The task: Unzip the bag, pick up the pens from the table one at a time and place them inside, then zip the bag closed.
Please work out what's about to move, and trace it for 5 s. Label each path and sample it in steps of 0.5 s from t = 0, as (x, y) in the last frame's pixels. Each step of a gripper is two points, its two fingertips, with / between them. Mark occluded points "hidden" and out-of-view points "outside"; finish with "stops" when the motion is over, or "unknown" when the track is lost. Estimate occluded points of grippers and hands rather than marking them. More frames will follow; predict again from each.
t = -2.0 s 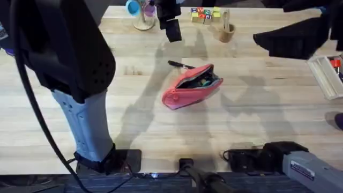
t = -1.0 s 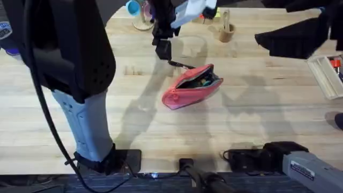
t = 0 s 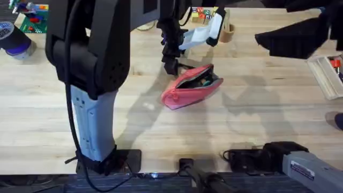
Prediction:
black pen: (182, 65) (182, 65) (182, 67) (183, 66) (184, 61) (185, 55) (181, 50) (182, 56) (199, 59) (209, 64) (206, 74)
robot's left gripper: (185, 55)/(179, 72) (184, 57)/(179, 73) (182, 68)/(182, 68) (184, 65)/(184, 66) (183, 61)/(183, 61) (182, 49)/(182, 49) (176, 36)/(176, 36) (169, 54)/(169, 54) (194, 55)/(194, 55) (202, 65)/(202, 65) (202, 77)/(202, 77)
robot's right gripper: (258, 32)/(288, 6) (258, 32)/(288, 5) (258, 31)/(289, 4) (258, 31)/(289, 4) (258, 31)/(289, 4) (258, 31)/(289, 4) (258, 31)/(289, 4) (258, 32)/(288, 5) (258, 38)/(287, 12) (262, 38)/(294, 9) (263, 39)/(294, 8)

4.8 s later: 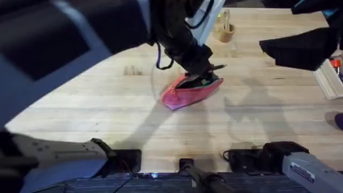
black pen: (208, 70) (202, 80) hidden hidden hidden hidden hidden hidden hidden hidden hidden
robot's left gripper: (202, 70)/(202, 70) (199, 82)/(199, 82) (192, 91)/(192, 91) (180, 83)/(199, 98) (180, 80)/(198, 96) (169, 63)/(185, 85) (146, 53)/(163, 74) (145, 63)/(159, 84) (144, 77)/(154, 99) (143, 76)/(148, 104) (138, 74)/(143, 102)
robot's right gripper: (263, 39)/(294, 8) (263, 39)/(294, 8) (263, 39)/(294, 7) (263, 39)/(294, 7) (263, 39)/(294, 7) (263, 39)/(294, 7) (263, 39)/(294, 7) (263, 39)/(294, 7) (263, 39)/(294, 7) (256, 58)/(280, 27) (229, 90)/(242, 58)

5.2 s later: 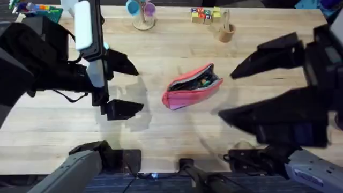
robot's right gripper: (221, 107)/(232, 73) (193, 115)/(209, 90) (192, 99)/(213, 78) (183, 103)/(209, 82) (171, 113)/(197, 94) (163, 107)/(192, 96) (160, 106)/(191, 99) (157, 103)/(187, 99) (152, 103)/(181, 100) (156, 99)/(182, 99) (163, 94)/(181, 95)

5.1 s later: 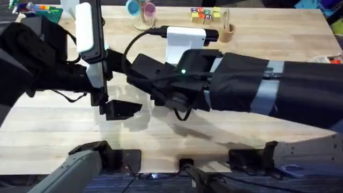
robot's left gripper: (137, 75)/(142, 103) (137, 75)/(142, 103) (137, 75)/(142, 103) (137, 75)/(142, 103) (135, 76)/(140, 104) (123, 83)/(126, 110) (120, 80)/(124, 107) (135, 68)/(141, 96) (142, 68)/(147, 94) (153, 69)/(157, 92) (173, 72)/(173, 94)
robot's right gripper: (165, 94)/(179, 95) (169, 97)/(172, 97) (170, 96)/(172, 96) (174, 90)/(174, 90) (178, 79)/(178, 79) (177, 80)/(177, 80) (177, 80)/(177, 80) (176, 82)/(176, 82) (174, 82)/(174, 82) (171, 79)/(171, 79) (171, 79)/(171, 79)

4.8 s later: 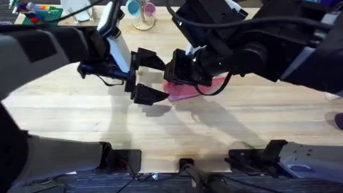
robot's left gripper: (167, 70)/(168, 92) (174, 74)/(174, 87) (175, 79)/(175, 79) (176, 77)/(176, 78) (177, 78)/(177, 78) (173, 81)/(173, 81) (173, 81)/(173, 81) (173, 80)/(173, 82) (172, 73)/(173, 93) (149, 67)/(155, 84) (133, 66)/(141, 80)
robot's right gripper: (171, 79)/(171, 79) (171, 79)/(171, 79) (172, 74)/(172, 74) (175, 69)/(175, 69) (184, 66)/(184, 66) (208, 56)/(208, 56) (218, 54)/(218, 54) (182, 66)/(212, 61) (180, 68)/(210, 62) (170, 78)/(199, 70) (155, 87)/(182, 68)

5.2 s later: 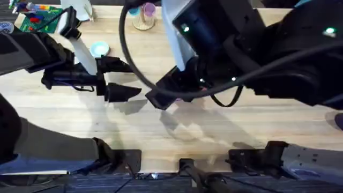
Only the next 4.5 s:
robot's left gripper: (134, 71)/(140, 87) (128, 75)/(132, 97) (128, 74)/(132, 97) (128, 74)/(132, 97) (128, 75)/(132, 97) (128, 75)/(132, 97) (128, 75)/(132, 97) (128, 75)/(132, 97) (129, 75)/(132, 98) (145, 76)/(145, 100)
robot's right gripper: (156, 90)/(180, 69) (160, 97)/(173, 67) (162, 107)/(164, 78) (161, 106)/(153, 79) (162, 103)/(155, 80) (159, 95)/(157, 85) (158, 92)/(157, 88) (157, 89)/(157, 89) (156, 84)/(156, 84) (157, 79)/(157, 79)

